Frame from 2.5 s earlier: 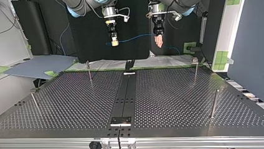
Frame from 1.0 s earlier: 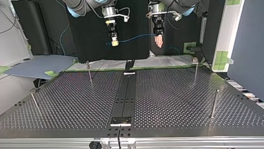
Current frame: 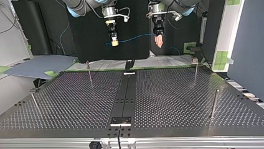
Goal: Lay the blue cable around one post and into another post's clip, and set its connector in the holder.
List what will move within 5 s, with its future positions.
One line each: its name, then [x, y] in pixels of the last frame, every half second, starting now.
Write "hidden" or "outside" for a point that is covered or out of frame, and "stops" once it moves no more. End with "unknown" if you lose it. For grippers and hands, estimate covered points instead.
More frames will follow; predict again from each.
blue cable: [145, 35] [145, 35] [145, 35] [146, 35] [146, 33] [147, 31] [147, 29] [149, 31] [151, 40] [155, 49] [161, 57]
robot's left gripper: [159, 40] [159, 40] [159, 40] [159, 40] [159, 40] [162, 33] [162, 32] [162, 35] [167, 44] [173, 54] [183, 64]
robot's right gripper: [115, 43] [115, 43] [115, 43] [116, 43] [117, 40] [117, 40] [117, 40] [116, 42] [115, 53] [110, 64] [107, 71]

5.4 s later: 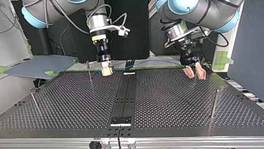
blue cable: [167, 61] [178, 71] [189, 80] [195, 86] [197, 89] [198, 90] [199, 91] [196, 93] [192, 95] [189, 97] [185, 98]
robot's left gripper: [194, 71] [217, 79] [263, 92] [260, 108] [255, 110] [260, 112] outside [238, 111] [231, 106] [229, 104] [229, 104]
robot's right gripper: [108, 71] [115, 76] [120, 84] [126, 85] [133, 88] [135, 92] [135, 94] [127, 98] [116, 96] [110, 88] [103, 83]

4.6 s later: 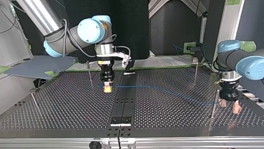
blue cable: [188, 98] [184, 98] [181, 99] [178, 96] [175, 91] [172, 87] [170, 82] [171, 84] stops
robot's left gripper: [229, 104] [230, 104] [230, 104] [228, 104] [227, 104] [226, 104] [226, 104] [226, 105] [226, 105] [225, 105] [223, 104]
robot's right gripper: [109, 87] [100, 82] [89, 78] [80, 71] [72, 60] [67, 47] [72, 37] [68, 46] [63, 57] [65, 55] [67, 53]

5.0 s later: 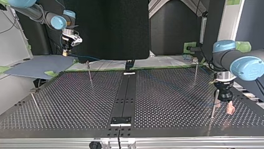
blue cable: [171, 85] [171, 86] [171, 85] [171, 85] [171, 85] [171, 85] [171, 85] [172, 85] [171, 84] [171, 82] [170, 80]
robot's left gripper: [223, 104] [224, 104] [223, 102] [225, 99] [230, 99] [228, 98] [227, 95] [226, 90] [226, 90] [222, 85] [222, 83]

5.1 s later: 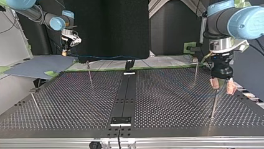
blue cable: [170, 80] [170, 79] [170, 80] [173, 71] [173, 77] [173, 82] [173, 85] [173, 86] [171, 86] stops
robot's left gripper: [222, 84] [225, 83] [225, 86] [242, 89] [243, 95] [240, 107] [242, 115] [242, 112] [233, 104] [227, 102] [223, 99]

